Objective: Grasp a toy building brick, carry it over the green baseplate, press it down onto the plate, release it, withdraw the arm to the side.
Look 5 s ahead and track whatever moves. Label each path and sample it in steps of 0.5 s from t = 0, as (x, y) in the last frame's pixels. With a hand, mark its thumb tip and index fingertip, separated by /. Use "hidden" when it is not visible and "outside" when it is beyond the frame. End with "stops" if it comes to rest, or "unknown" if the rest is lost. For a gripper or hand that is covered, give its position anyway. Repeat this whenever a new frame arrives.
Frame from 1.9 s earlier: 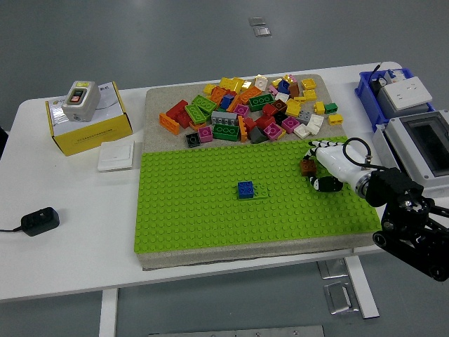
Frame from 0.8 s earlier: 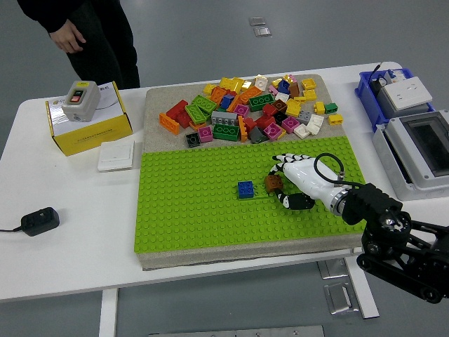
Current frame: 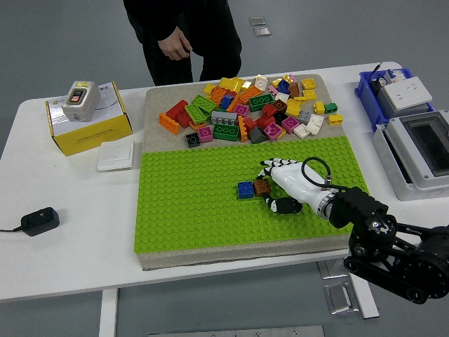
white robot hand: (265, 194)/(257, 179) (262, 193)/(256, 178) (262, 192)/(256, 177) (260, 192)/(255, 176) (259, 192)/(254, 176) (259, 192)/(253, 176) (258, 192)/(253, 176) (258, 192)/(253, 176) (259, 193)/(250, 173) stops
human hand on the left: (191, 49)/(188, 56) (187, 48)/(187, 51) (173, 85)/(170, 93) (170, 121)/(158, 137) (168, 143)/(152, 164) stops

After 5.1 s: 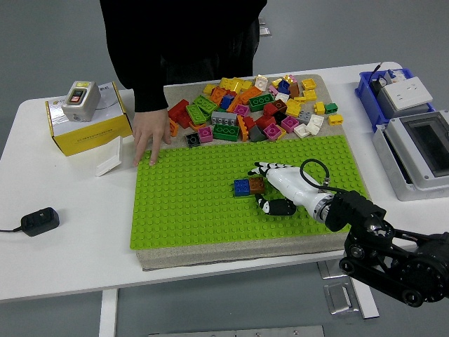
white robot hand: (257, 194)/(248, 173) (263, 188)/(253, 166) (264, 193)/(256, 175) (261, 194)/(257, 183) (262, 193)/(256, 184) (262, 194)/(256, 184) (258, 192)/(252, 182) (278, 163)/(271, 153) (328, 143)/(328, 126) (319, 160)/(337, 121) (316, 152)/(337, 116)
human hand on the left: (169, 143)/(152, 164) (169, 143)/(152, 164) (169, 143)/(152, 164) (170, 143)/(152, 164) (170, 143)/(151, 164) (170, 143)/(151, 164) (170, 143)/(152, 164) (161, 99)/(143, 118) (140, 18)/(135, 21) (88, 38)/(83, 41) outside
human hand on the right: outside outside outside (267, 24)/(274, 27) (261, 34)/(263, 35) (262, 42)/(266, 36) (262, 43)/(266, 36) (265, 47)/(270, 40) (267, 55)/(272, 52) outside outside

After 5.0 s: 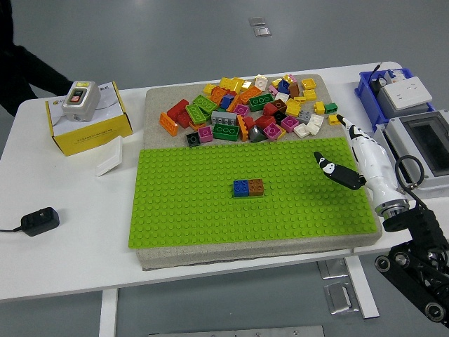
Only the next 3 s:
white robot hand: (316, 152)/(337, 116) (312, 148)/(324, 125) (316, 143)/(325, 126) (324, 138)/(331, 123) (324, 133)/(330, 119) (323, 132)/(328, 118) (323, 134)/(327, 121)

